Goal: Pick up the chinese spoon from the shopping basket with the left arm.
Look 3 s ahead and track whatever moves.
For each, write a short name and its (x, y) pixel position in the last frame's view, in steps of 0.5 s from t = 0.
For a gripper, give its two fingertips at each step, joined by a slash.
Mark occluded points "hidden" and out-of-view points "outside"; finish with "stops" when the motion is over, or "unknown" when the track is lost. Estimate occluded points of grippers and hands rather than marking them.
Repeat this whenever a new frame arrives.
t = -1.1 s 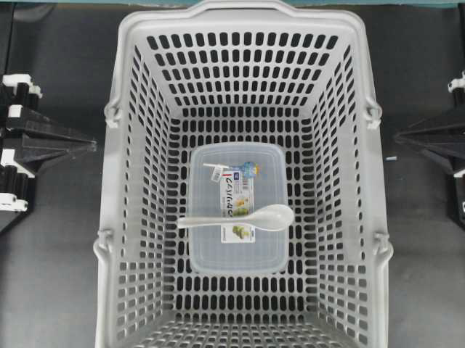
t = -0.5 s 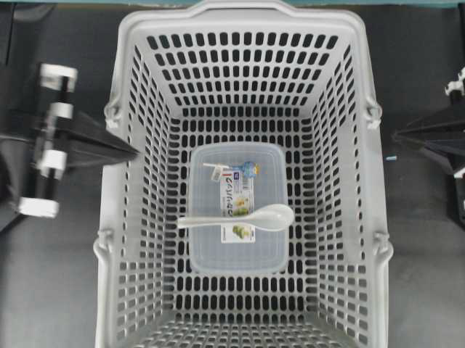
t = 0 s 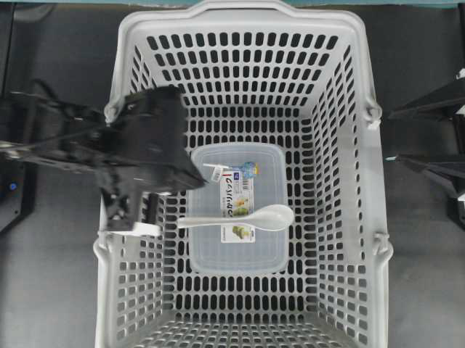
white chinese spoon: (238, 219) (238, 219) (238, 219) (238, 219) (240, 215) (242, 199) (243, 189)
robot's left gripper: (201, 179)/(201, 184) (225, 179)/(221, 218) (240, 195)/(236, 242) (237, 201)/(233, 244) (240, 216)/(239, 227) (250, 193)/(250, 207) (249, 181)/(249, 195)

